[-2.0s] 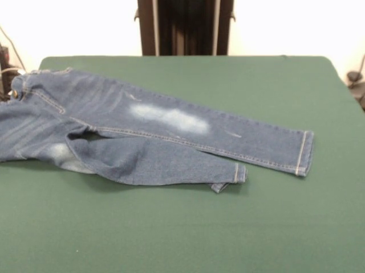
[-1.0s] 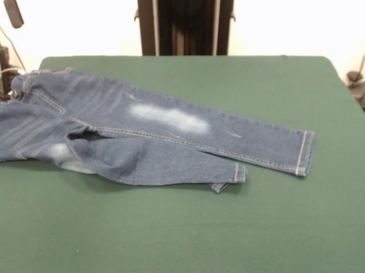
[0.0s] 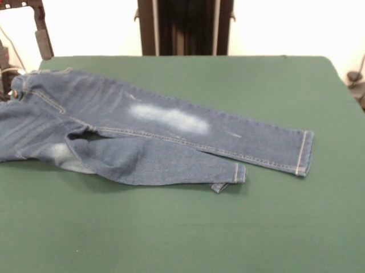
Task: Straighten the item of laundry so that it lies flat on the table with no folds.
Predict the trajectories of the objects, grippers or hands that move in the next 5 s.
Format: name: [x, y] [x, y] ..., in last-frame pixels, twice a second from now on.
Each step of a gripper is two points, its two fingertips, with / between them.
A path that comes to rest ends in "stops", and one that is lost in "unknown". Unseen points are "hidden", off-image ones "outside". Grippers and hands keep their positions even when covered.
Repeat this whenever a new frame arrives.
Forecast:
gripper: [47, 56]/[13, 63] [62, 69]/[26, 75] [100, 97]/[67, 105] [141, 115]/[112, 124] [165, 145]/[135, 153] [174, 190]/[146, 196] [189, 197]/[164, 204] [196, 200]/[171, 207] [211, 203]/[188, 211] [221, 197]/[200, 207] [216, 197]/[195, 208]

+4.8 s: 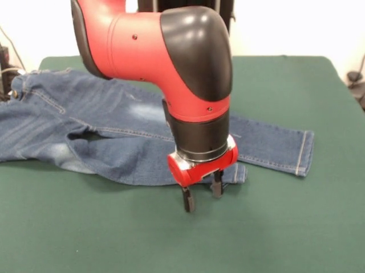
gripper: [218, 197]/[197, 207] [210, 193]/[189, 203] [198, 182]/[177, 191] [198, 181]/[176, 190] [199, 179]/[178, 187] [204, 167]/[183, 176] [207, 166]/[186, 175] [207, 172]/[186, 180] [208, 172]/[186, 180] [211, 171]/[190, 179] [244, 174]/[223, 183]

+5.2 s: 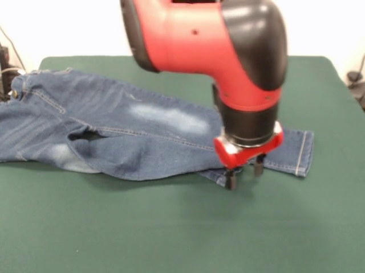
gripper: [256, 176]/[236, 185] [265, 187]/[244, 194] [265, 188]/[244, 194] [263, 187]/[242, 193] [242, 185]/[220, 190] [232, 183]/[211, 187] [230, 183]/[209, 187] [230, 183]/[209, 187] [231, 180]/[210, 184] [231, 179]/[209, 183] [231, 166]/[209, 170]

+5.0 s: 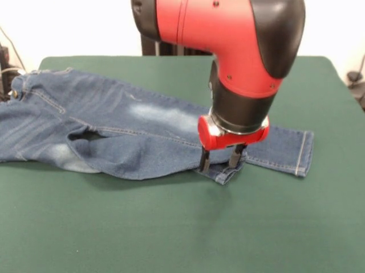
gripper: [231, 166]/[209, 170] [232, 162]/[210, 166] [230, 168]/[208, 172] [229, 172]/[208, 176] [229, 172]/[208, 176] [230, 172]/[208, 176] [230, 176]/[208, 179] [228, 178]/[206, 181] [228, 183]/[206, 187] [227, 184]/[206, 188] [221, 178]/[217, 179]

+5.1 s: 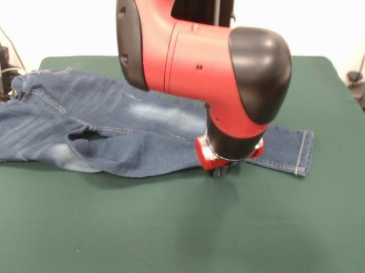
blue jeans: [128, 129] [127, 128] [126, 130] [123, 130] [117, 128] [118, 133] [119, 137] [122, 141] [126, 152] [124, 159] [120, 170]
gripper: [220, 172]/[220, 172] [221, 162]/[221, 162] [212, 172]/[212, 172] [178, 174]/[178, 174] [121, 149]/[121, 149] [130, 156]/[130, 156] [150, 154]/[149, 154] [183, 166]/[183, 166] [225, 170]/[224, 170] [216, 167]/[215, 167] [223, 168]/[193, 169]

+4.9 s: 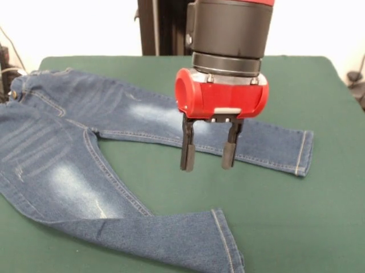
gripper: [224, 168]/[194, 169] [217, 170]/[185, 170] [204, 174]/[171, 174] [141, 186]/[108, 186] [141, 199]/[111, 200] [147, 207]/[117, 208] [162, 203]/[133, 203] [158, 181]/[132, 179] [144, 170]/[117, 166] [113, 156]/[82, 150] [71, 162]/[40, 154]

